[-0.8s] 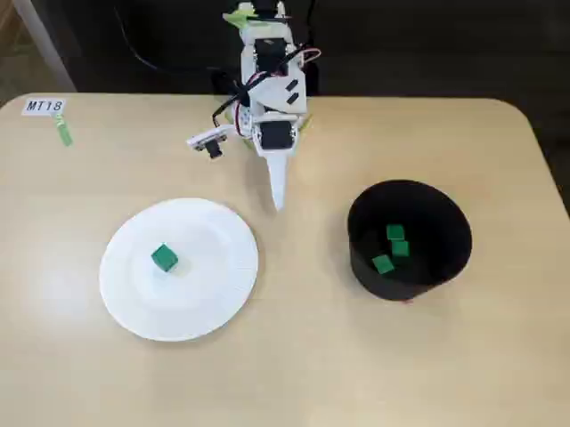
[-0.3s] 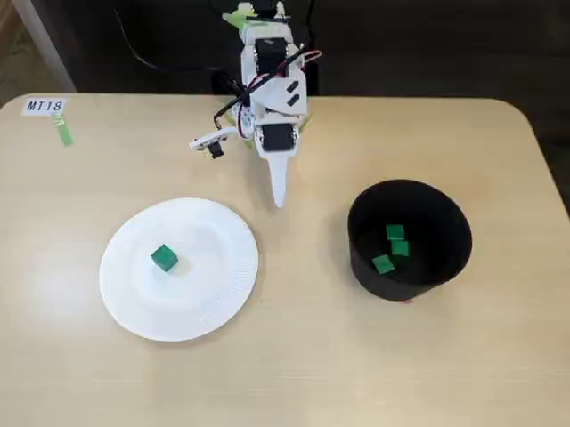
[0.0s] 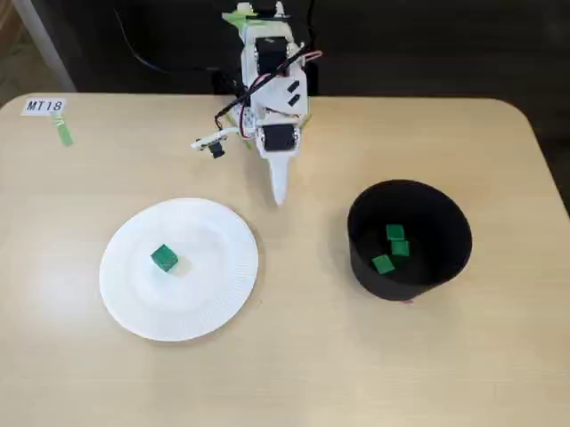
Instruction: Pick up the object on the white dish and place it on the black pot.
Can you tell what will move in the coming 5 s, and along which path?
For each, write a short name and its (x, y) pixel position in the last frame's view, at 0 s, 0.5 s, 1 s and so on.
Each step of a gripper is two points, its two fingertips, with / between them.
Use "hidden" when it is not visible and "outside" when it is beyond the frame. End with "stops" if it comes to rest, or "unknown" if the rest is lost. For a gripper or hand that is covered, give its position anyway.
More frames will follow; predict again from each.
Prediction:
small green cube: (165, 258) (165, 258) (165, 258) (165, 258) (165, 258) (165, 258) (166, 257) (166, 257) (206, 248) (364, 211) (434, 197)
gripper: (280, 200)/(280, 200) (280, 186)/(280, 186) (238, 200)/(238, 200) (189, 222)/(189, 222) (176, 234)/(167, 242) (175, 241)/(145, 272) (170, 249)/(145, 274) (170, 255)/(160, 264) (174, 252)/(164, 262) (360, 211)/(365, 220) (429, 196)/(439, 205)

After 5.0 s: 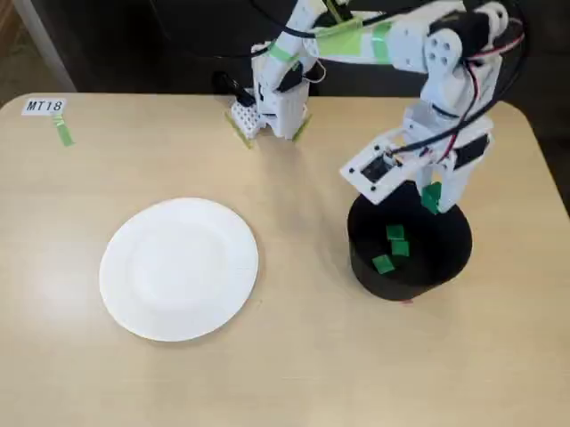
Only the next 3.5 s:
small green cube: (434, 197) (415, 218) (415, 240) (415, 262) (415, 275) stops
gripper: (429, 196)/(439, 205) (411, 216)/(420, 226) (413, 213)/(450, 252) (389, 140)/(389, 140) outside (278, 152)/(278, 152) (271, 184)/(271, 184) (272, 190)/(272, 190)

